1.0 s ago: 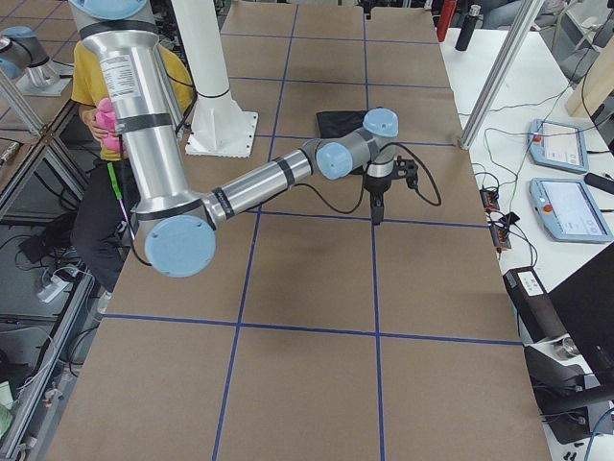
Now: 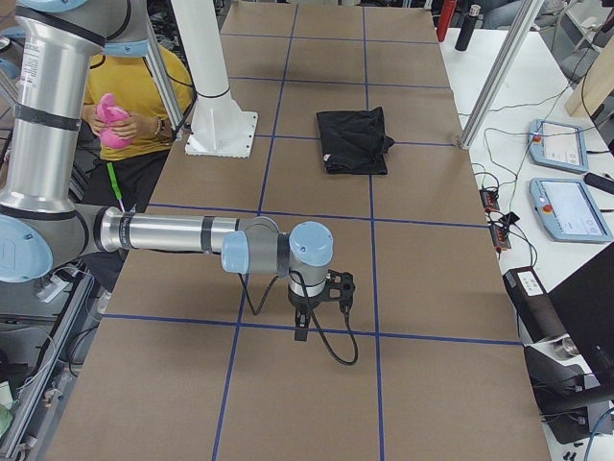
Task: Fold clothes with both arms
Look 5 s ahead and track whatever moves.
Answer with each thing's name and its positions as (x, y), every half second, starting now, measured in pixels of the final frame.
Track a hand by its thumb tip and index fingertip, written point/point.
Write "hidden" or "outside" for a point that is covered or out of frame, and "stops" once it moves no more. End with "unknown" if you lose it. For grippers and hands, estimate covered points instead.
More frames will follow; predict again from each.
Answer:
pink plush toy: (113, 121) (113, 118) (114, 117) (114, 117) (113, 116) (105, 116) (83, 110) (24, 87) (15, 92) (9, 100) (4, 109)
hand on the left: (98, 109)/(107, 126) (99, 107)/(107, 119) (99, 107)/(109, 118) (99, 107)/(110, 117) (98, 107)/(109, 118) (90, 110)/(96, 123) (86, 119)/(88, 132) (94, 145)/(93, 155) (91, 150)/(89, 159) (88, 153)/(85, 161) (84, 156)/(80, 163)

